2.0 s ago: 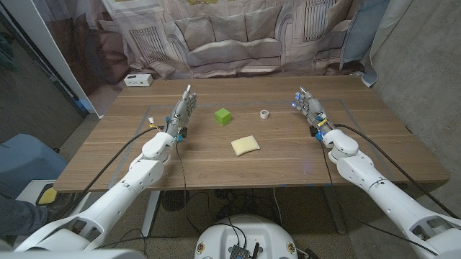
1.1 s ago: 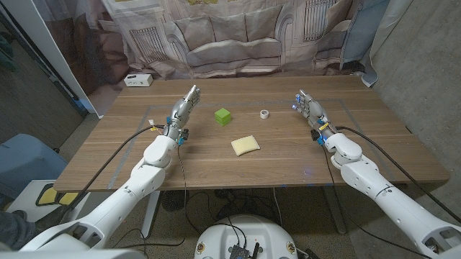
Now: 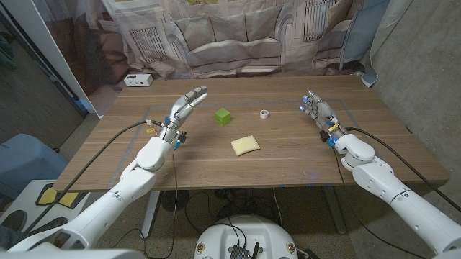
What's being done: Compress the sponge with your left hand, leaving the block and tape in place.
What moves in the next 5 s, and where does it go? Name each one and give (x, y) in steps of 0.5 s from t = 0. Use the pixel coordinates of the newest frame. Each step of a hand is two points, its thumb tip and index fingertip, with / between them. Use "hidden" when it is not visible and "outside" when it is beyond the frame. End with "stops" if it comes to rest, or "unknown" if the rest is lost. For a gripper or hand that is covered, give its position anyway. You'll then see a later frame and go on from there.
left robot hand: (207, 94)/(206, 88) (221, 104)/(216, 89) (225, 108)/(220, 89) (225, 113)/(223, 91) (224, 119)/(227, 95) (225, 123)/(233, 100) (227, 124)/(238, 104) (228, 125)/(243, 107) (230, 127)/(250, 112) (231, 129)/(253, 117) (231, 132)/(254, 121)

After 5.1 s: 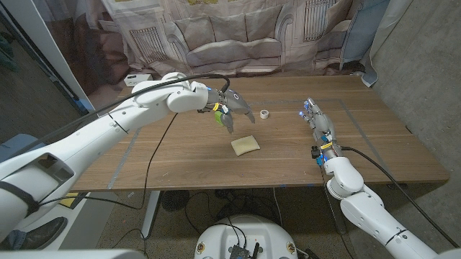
left robot hand: (231, 132)/(254, 122) (232, 137)/(255, 128) (232, 140)/(254, 132) (233, 142)/(256, 135) (234, 144)/(255, 136) (235, 145)/(254, 137) (235, 146)/(253, 138) (235, 147)/(253, 140) (236, 149)/(253, 141) stops

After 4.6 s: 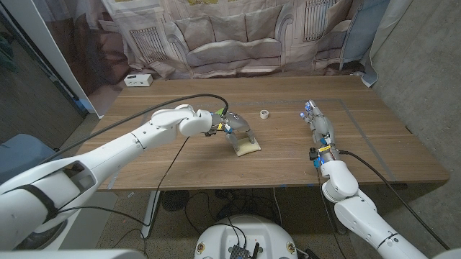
pale yellow sponge: (246, 146) (247, 146) (249, 145) (248, 146) (247, 146) (246, 144) (246, 139) (247, 132) (248, 128) stops
left robot hand: (238, 150)/(254, 142) (240, 150)/(254, 143) (242, 149)/(254, 143) (242, 149)/(253, 144) (242, 148)/(251, 145) (241, 145)/(249, 141) (242, 139)/(248, 135) (242, 133)/(249, 129) (243, 129)/(250, 125) stops

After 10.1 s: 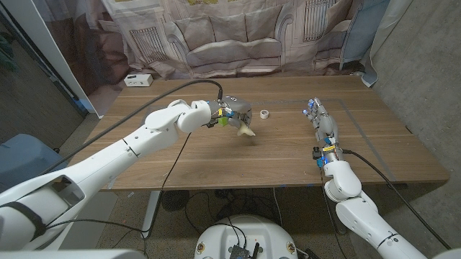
pale yellow sponge: (244, 129) (245, 129) (246, 130) (247, 132) (247, 135) (248, 136) (247, 137) (247, 139) (246, 140) stops
left robot hand: (241, 127)/(248, 127) (242, 127)/(249, 127) (243, 129)/(250, 127) (243, 133)/(249, 129) (243, 135)/(250, 130) (243, 137)/(250, 131) (243, 139)/(250, 133) (242, 141)/(249, 134) (242, 143)/(249, 135) stops

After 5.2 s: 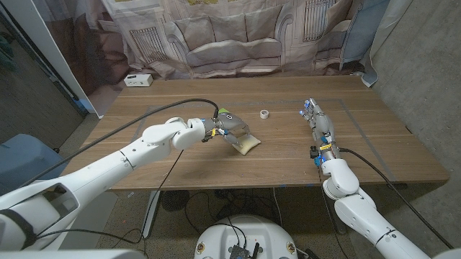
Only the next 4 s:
left robot hand: (241, 147)/(249, 135) (246, 141)/(251, 126) (252, 133)/(252, 115) (255, 118)/(250, 102) (256, 104)/(247, 91) (251, 94)/(241, 85) (240, 89)/(231, 84) (227, 85)/(221, 84) (220, 83)/(215, 84)
right robot hand: (312, 99)/(307, 102) (312, 99)/(308, 102) (313, 99)/(308, 102) (315, 98)/(310, 101) (320, 95)/(312, 97) (322, 89)/(313, 92) (320, 87)/(310, 90) (317, 86)/(308, 90) (315, 85)/(306, 89)

